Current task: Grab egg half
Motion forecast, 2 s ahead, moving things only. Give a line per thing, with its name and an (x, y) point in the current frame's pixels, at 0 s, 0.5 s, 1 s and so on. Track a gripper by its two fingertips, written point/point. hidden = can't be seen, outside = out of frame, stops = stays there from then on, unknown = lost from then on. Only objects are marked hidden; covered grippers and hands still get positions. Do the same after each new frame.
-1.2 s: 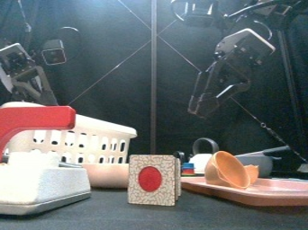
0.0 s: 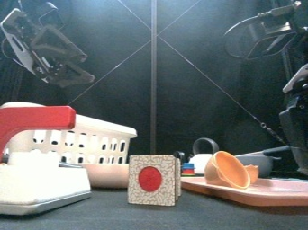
right gripper: (306, 175)/(300, 171) (305, 177)/(297, 174) (303, 179)/(296, 177) (305, 181)/(298, 178) (305, 181)/(298, 178)

